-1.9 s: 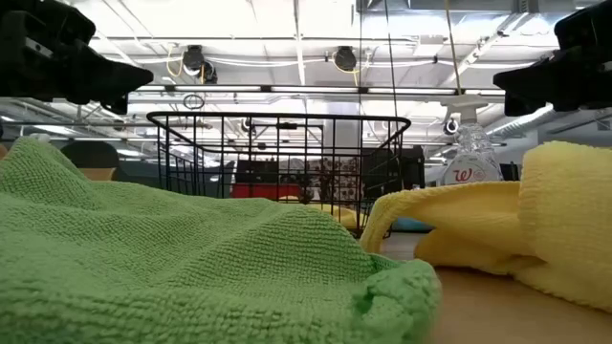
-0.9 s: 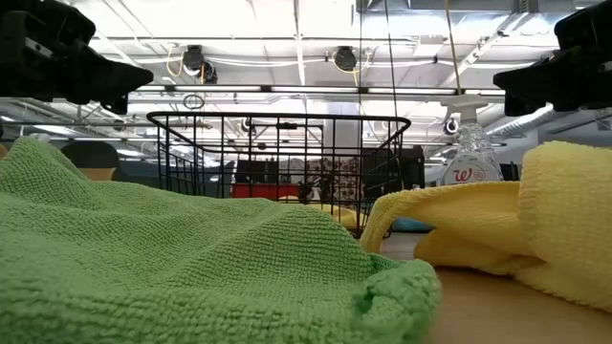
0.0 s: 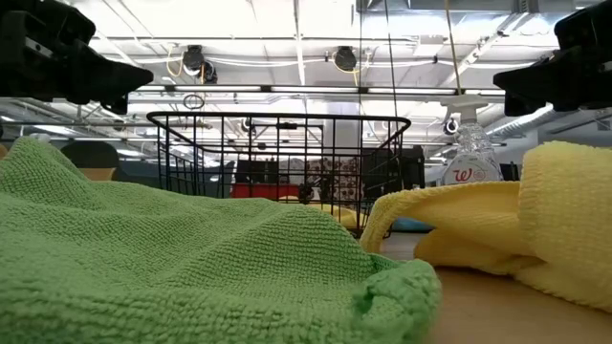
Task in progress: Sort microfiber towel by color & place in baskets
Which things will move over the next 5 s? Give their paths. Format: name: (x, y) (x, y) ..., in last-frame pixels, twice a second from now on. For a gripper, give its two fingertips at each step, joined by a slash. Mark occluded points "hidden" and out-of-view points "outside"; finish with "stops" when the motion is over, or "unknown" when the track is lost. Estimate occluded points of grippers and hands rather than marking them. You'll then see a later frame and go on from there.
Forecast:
robot's left gripper: (150, 76)/(150, 76) (150, 76)/(150, 76) (151, 76)/(150, 76) (150, 76)/(150, 76) (151, 75)/(150, 75) (156, 51)/(156, 50) outside outside outside outside outside
robot's right gripper: (495, 81)/(495, 81) (495, 81)/(495, 81) (495, 81)/(495, 81) (495, 81)/(495, 81) (485, 85)/(485, 85) (479, 74)/(479, 74) (479, 89)/(479, 89) (479, 92)/(479, 92) (485, 37)/(485, 37) outside (447, 3)/(447, 3)

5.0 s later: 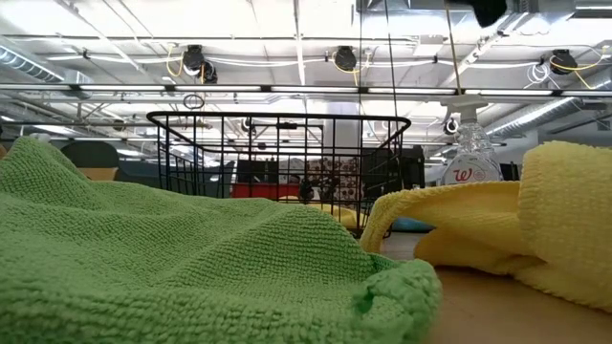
green microfiber towel: (191, 263) (191, 263) (191, 263) (198, 262) (214, 261) (229, 260) (251, 223) (277, 124) (299, 52) (317, 32) (343, 26)
robot's left gripper: outside outside outside (237, 74)/outside (207, 194)/(177, 188) (165, 314)/outside (193, 245)/(190, 246) (307, 20)/(307, 19) outside outside outside
robot's right gripper: (447, 3)/(447, 3) (460, 42)/(460, 42) (486, 57)/(486, 57) (499, 75)/(499, 75) (514, 75)/(514, 75) (519, 79)/(519, 79) (529, 67)/(529, 67) outside outside outside outside

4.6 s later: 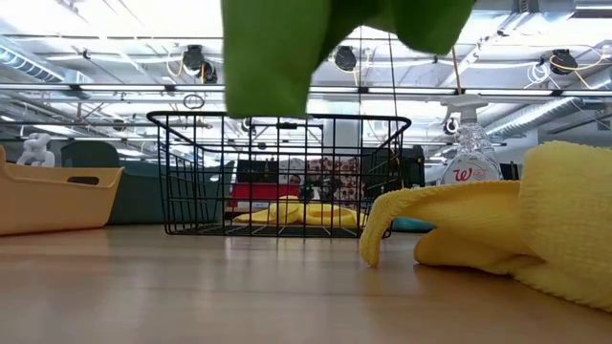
green microfiber towel: (320, 29) (349, 25) (366, 27) (383, 29) (426, 30) hidden hidden (490, 23) (455, 33) (437, 31) (434, 31)

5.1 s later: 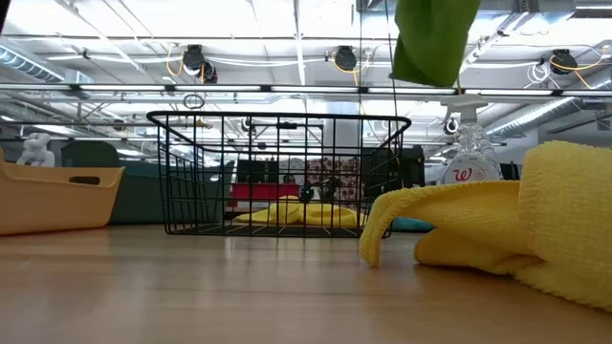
green microfiber towel: (434, 31) (414, 30) (384, 29) (319, 28) (274, 28) (264, 32) (258, 30) (297, 50) (261, 80) (252, 110) (269, 130)
robot's left gripper: outside outside outside outside outside outside outside outside (280, 49)/(282, 50) (254, 70)/(257, 72) (294, 85)/(296, 85)
robot's right gripper: outside outside (468, 27)/(446, 41) (503, 49)/(469, 64) (498, 43)/(464, 55) (495, 34)/(461, 47) (495, 28)/(460, 43) (506, 19)/(466, 39) (512, 24)/(469, 43) (513, 29)/(470, 45) (513, 29)/(470, 45)

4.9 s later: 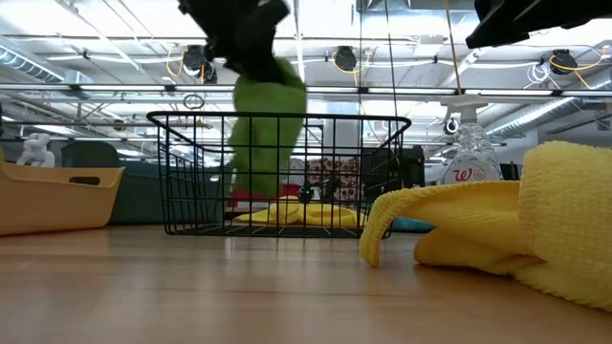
green microfiber towel: (268, 126) (272, 143) (266, 164) (255, 172) (245, 180) (254, 188) stops
robot's left gripper: (285, 90)/(287, 90) (285, 112)/(287, 113) (280, 129)/(282, 129) (271, 138)/(273, 138) (258, 150)/(261, 150) (253, 147)/(268, 148) (249, 142)/(261, 142) (301, 102)/(315, 95) (302, 100)/(316, 91) (304, 95)/(318, 85) (305, 95)/(319, 85)
robot's right gripper: (513, 29)/(470, 45) (516, 41)/(474, 56) (517, 44)/(475, 59) (519, 51)/(477, 64) (519, 51)/(477, 64) (518, 48)/(476, 62) (537, 73)/(495, 89) outside outside outside outside

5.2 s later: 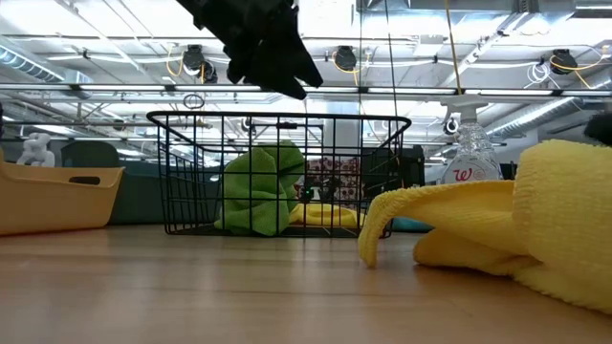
second green microfiber towel: hidden (555, 69) (545, 4) (505, 5) (454, 4) (430, 4) (426, 3) (413, 11) (346, 53) (331, 132) (339, 179)
robot's left gripper: (306, 93)/(321, 83) (316, 81)/(332, 68) (350, 6)/outside outside outside outside outside outside (348, 28)/(349, 29) (332, 120)/(333, 120) (327, 127)/(341, 127)
robot's right gripper: outside (549, 53)/(546, 52) outside outside outside outside outside outside (466, 8)/(446, 17) (503, 39)/(474, 47) (498, 36)/(469, 45)

